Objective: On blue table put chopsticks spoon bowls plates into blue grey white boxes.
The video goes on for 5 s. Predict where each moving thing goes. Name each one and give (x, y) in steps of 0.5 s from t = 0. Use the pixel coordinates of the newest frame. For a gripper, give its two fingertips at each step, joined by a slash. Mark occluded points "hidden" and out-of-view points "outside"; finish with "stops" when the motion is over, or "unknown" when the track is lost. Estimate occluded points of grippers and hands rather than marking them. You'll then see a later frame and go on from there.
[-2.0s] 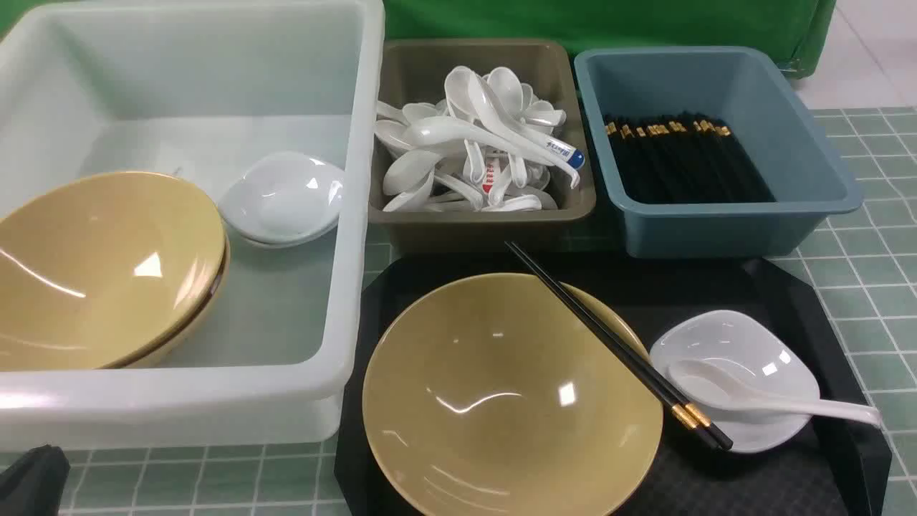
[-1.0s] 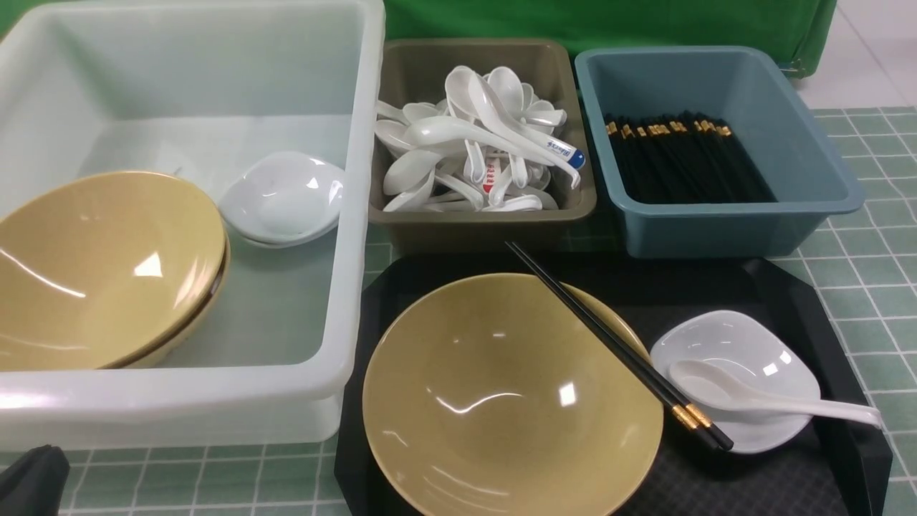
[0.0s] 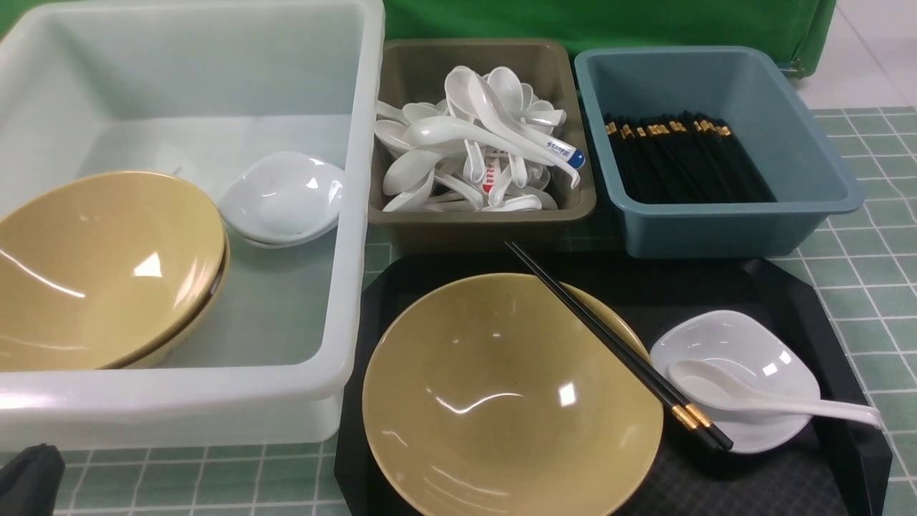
black chopsticks with gold bands: (622, 348) (622, 348) (622, 348) (622, 348) (622, 348) (622, 348) (620, 350) (615, 354) (610, 358) (673, 164) (691, 105)
robot's left gripper: (46, 467)/(46, 467) (65, 455)/(65, 455) (99, 425)/(99, 425) (83, 322)/(83, 322) (218, 274)/(218, 274) (379, 264)/(379, 264) (371, 276)/(371, 276) (370, 277)/(370, 277) (370, 277)/(370, 277) (474, 155)/(474, 155) (526, 33)/(526, 33)
robot's right gripper: outside outside outside outside (784, 314)/(787, 311) (589, 339)/(619, 304) (563, 363)/(603, 320) (562, 372)/(598, 337) (572, 356)/(583, 345) (598, 127)/(613, 118) (676, 71)/(691, 72)

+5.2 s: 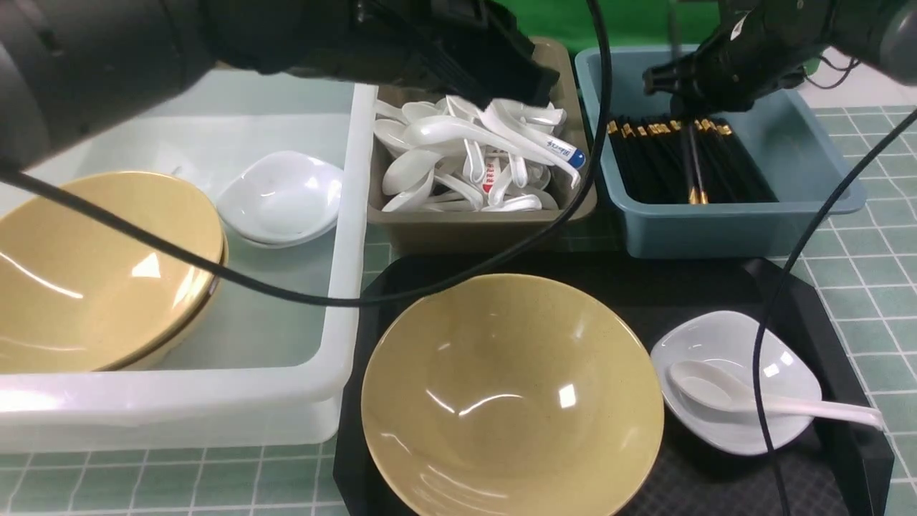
black chopsticks with gold bands: (686, 118) (688, 153) stops
white soup spoon: (762, 394) (762, 394) (762, 394) (761, 398) (716, 241) (582, 93) (514, 82) (516, 97) stops
large tan bowl: (513, 397) (513, 397) (513, 397) (513, 397) (513, 397) (513, 397) (513, 397) (513, 397) (536, 388) (525, 283) (346, 265)
robot's left gripper: (522, 57)/(522, 57) (487, 164)/(487, 164) (534, 192)/(534, 192) (535, 193)/(535, 193) (344, 171)/(344, 171) (265, 298)/(265, 298) (286, 245)/(291, 248) (427, 224)/(476, 267) (470, 300)/(504, 328) (440, 205)/(441, 206) outside
robot's right gripper: (667, 112)/(691, 111) (685, 171)/(732, 145) (764, 421)/(792, 378) (738, 425)/(759, 386) (734, 313)/(748, 294) (514, 18)/(537, 9) (481, 29)/(540, 16) (638, 27)/(642, 25) (779, 186)/(782, 182) (672, 173)/(674, 167) (360, 178)/(363, 169)

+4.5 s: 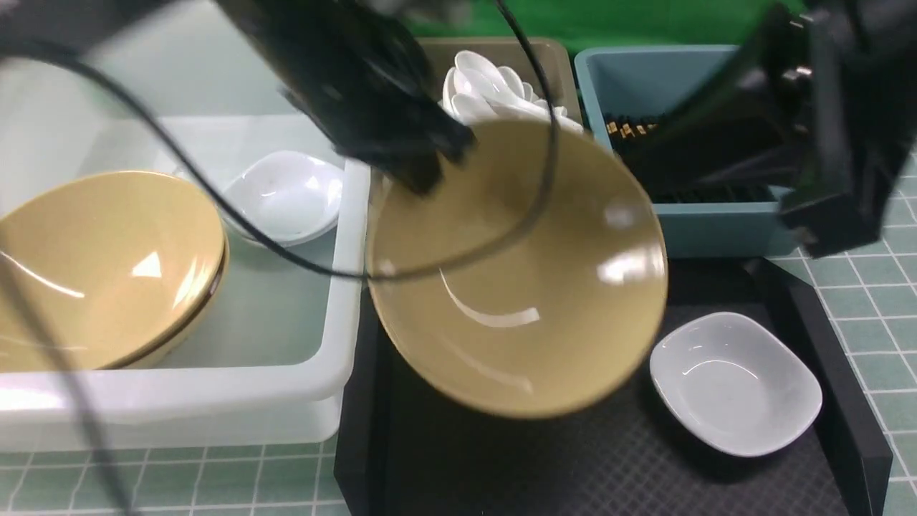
large tan bowl: (517, 268) (334, 264) (150, 261) (89, 262) (90, 265) (90, 265) (90, 265) hidden hidden (90, 265) (90, 265)
small white dish: (736, 384) (736, 384) (736, 384) (736, 384) (736, 384) (736, 384) (709, 344) (609, 275) (460, 225) (312, 175) (281, 181)
robot's left gripper: (424, 183)/(426, 183) outside outside outside (336, 183)/(390, 200) (638, 318)/(685, 346) (679, 375)/(687, 379) (469, 58)/(471, 58) (141, 20)/(143, 20) (242, 153)/(245, 153) (210, 122)/(260, 124)
robot's right gripper: (651, 169)/(653, 163) (355, 174)/(357, 165) (349, 184)/(351, 175) (369, 192)/(371, 183) (640, 149)/(643, 143) outside outside (738, 173)/(742, 167) (365, 76)/(370, 69) (385, 95)/(390, 87) (410, 98)/(416, 88)

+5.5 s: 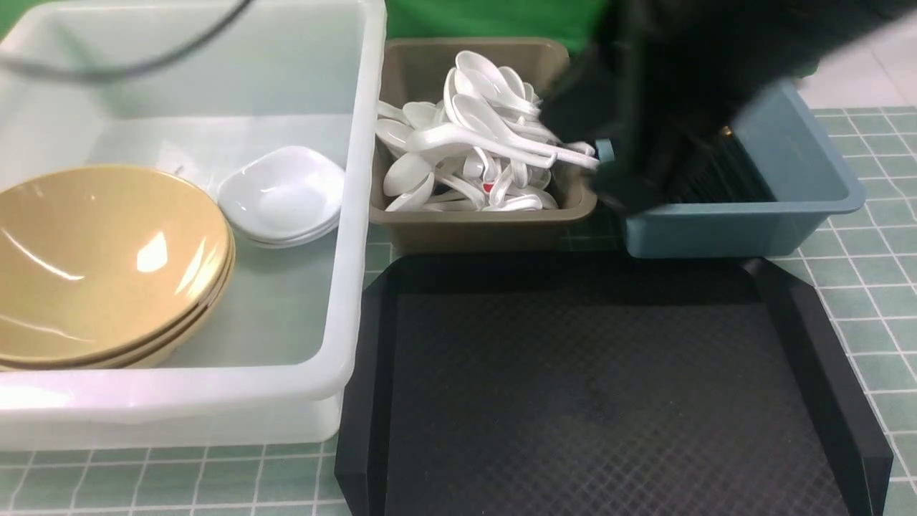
robot's left gripper: outside (40, 335)/(41, 335) outside outside outside outside outside (1, 412)/(1, 412) (33, 443)/(33, 443) (54, 467)/(55, 467) (54, 467)/(55, 467)
robot's right gripper: (554, 123)/(560, 112) (772, 281)/(779, 266) (843, 281)/(850, 265) (842, 281)/(851, 262) outside outside outside stops

